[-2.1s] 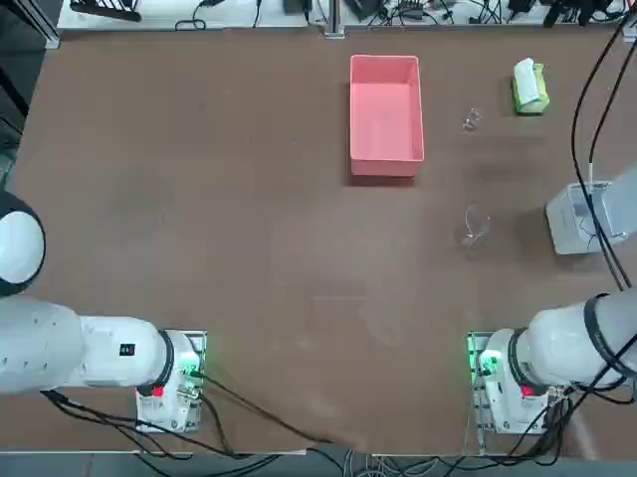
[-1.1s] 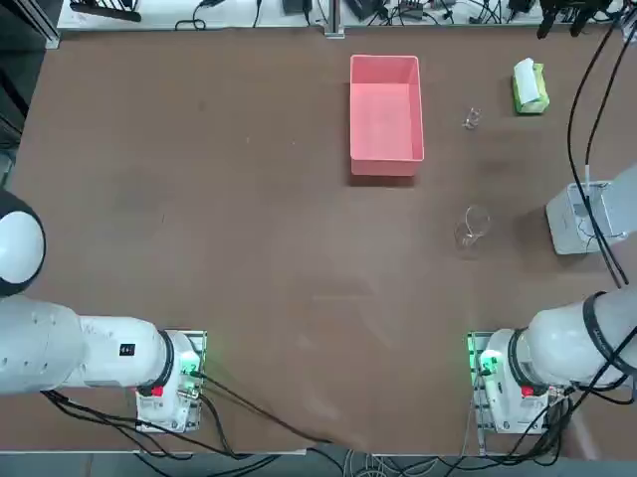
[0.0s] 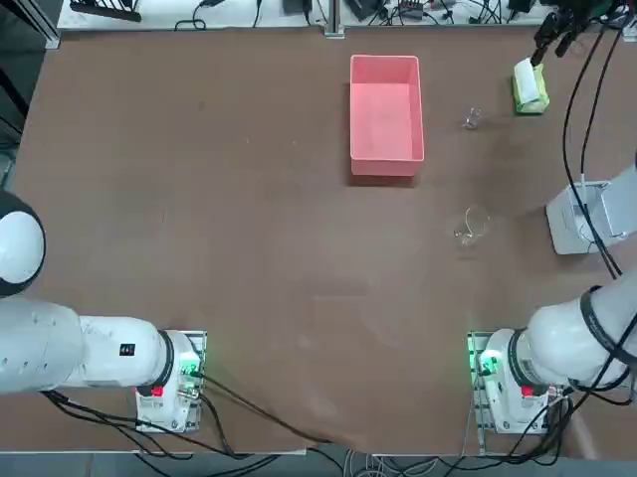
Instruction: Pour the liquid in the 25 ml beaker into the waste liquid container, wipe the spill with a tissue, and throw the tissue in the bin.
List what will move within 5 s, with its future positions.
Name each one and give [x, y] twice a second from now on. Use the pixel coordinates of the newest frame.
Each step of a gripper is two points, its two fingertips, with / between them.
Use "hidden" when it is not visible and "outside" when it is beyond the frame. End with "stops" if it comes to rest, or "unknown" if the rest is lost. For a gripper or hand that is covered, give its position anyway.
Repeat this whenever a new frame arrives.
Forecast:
right gripper: [533, 65]/[558, 56] [530, 81]/[543, 63] [524, 90]/[532, 69] [516, 100]/[521, 77] [507, 113]/[509, 89] [500, 126]/[499, 100] [498, 127]/[497, 101] [493, 128]/[492, 102] [486, 129]/[485, 103] [481, 128]/[480, 103] [477, 128]/[476, 103]

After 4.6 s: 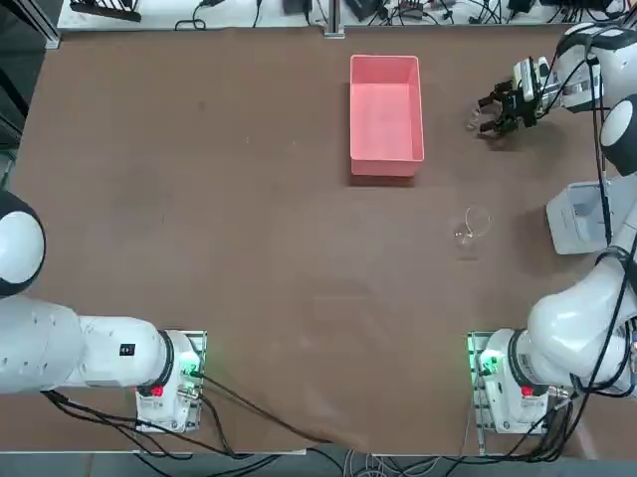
small glass beaker: [472, 119] [472, 119] [472, 119] [472, 119] [472, 119] [472, 119] [472, 119] [472, 119] [472, 111] [472, 95] [469, 79]
right gripper: [480, 128]/[479, 103] [477, 128]/[475, 103] [473, 127]/[472, 103] [471, 127]/[469, 102] [471, 127]/[469, 102] [468, 130]/[466, 106] [466, 130]/[464, 110] [465, 129]/[463, 112] [465, 122]/[464, 104] [465, 106]/[464, 87] [462, 89]/[461, 71]

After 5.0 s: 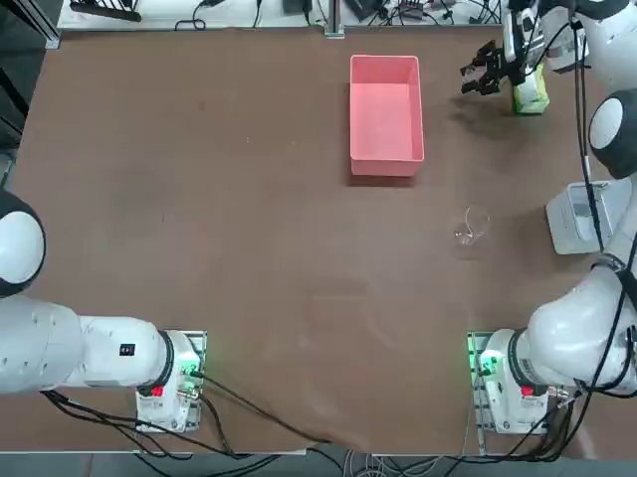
small glass beaker: [469, 79] [460, 74] [452, 70] [445, 68] [443, 64] [442, 60] [440, 59] [433, 58] [426, 62] [421, 67] hidden
right gripper: [462, 89]/[461, 71] [454, 86]/[453, 67] [447, 83]/[445, 64] [441, 82]/[440, 63] [440, 80]/[439, 62] [441, 79]/[440, 60] [438, 76]/[439, 58] [429, 73]/[432, 55] [423, 77]/[426, 59] [419, 81]/[421, 63] [415, 86]/[418, 68]

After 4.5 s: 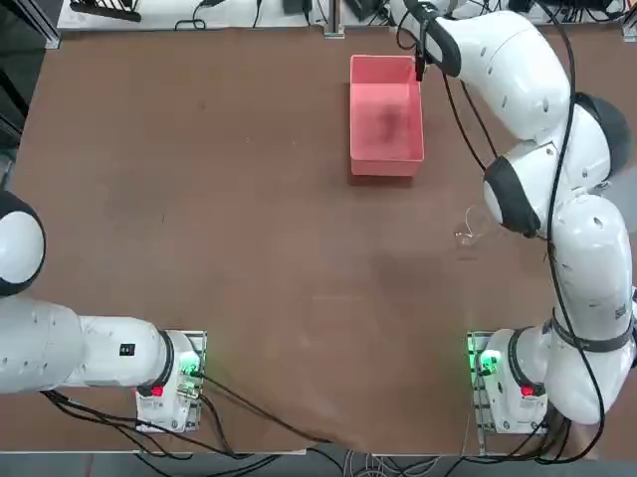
right gripper: [419, 81]/[421, 63] [415, 86]/[418, 68] [410, 91]/[416, 74] [406, 96]/[413, 80] [402, 103]/[411, 86] [401, 109]/[410, 92] [401, 114]/[410, 97] [398, 121]/[408, 105] [393, 128]/[404, 114] [390, 135]/[401, 121] [394, 126]/[404, 112]

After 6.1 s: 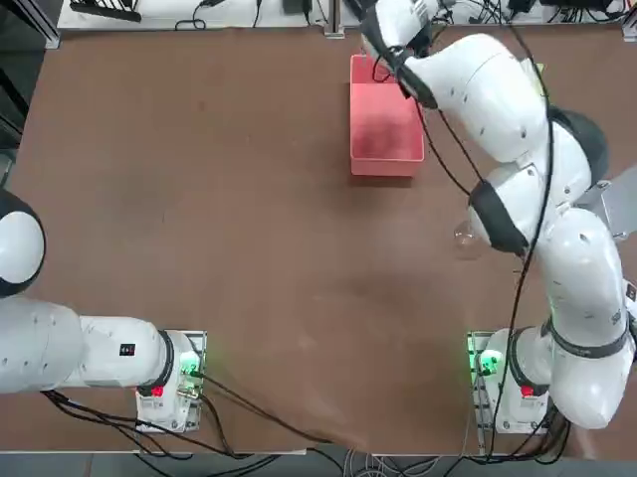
small glass beaker: hidden hidden [463, 23] [458, 26] [458, 40] [465, 62] [470, 82] [474, 101] [475, 118] [473, 123] [473, 128]
right gripper: [407, 96]/[414, 80] [427, 73]/[433, 54] [446, 50]/[451, 29] [452, 42]/[454, 21] [452, 55]/[451, 35] [459, 75]/[458, 55] [464, 93]/[463, 75] [468, 112]/[468, 93] [471, 128]/[469, 110] [469, 133]/[468, 116] [467, 139]/[466, 121]

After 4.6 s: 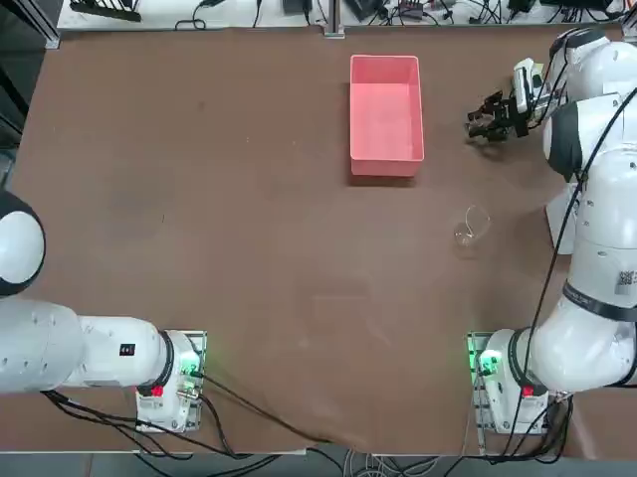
right gripper: [469, 134]/[468, 116] [467, 140]/[465, 122] [467, 142]/[466, 120] [469, 142]/[468, 117] [479, 139]/[477, 113] [502, 135]/[500, 108] [533, 122]/[533, 95] [545, 107]/[548, 86] [548, 87]/[553, 79] [538, 79]/[561, 75] [533, 77]/[559, 72]

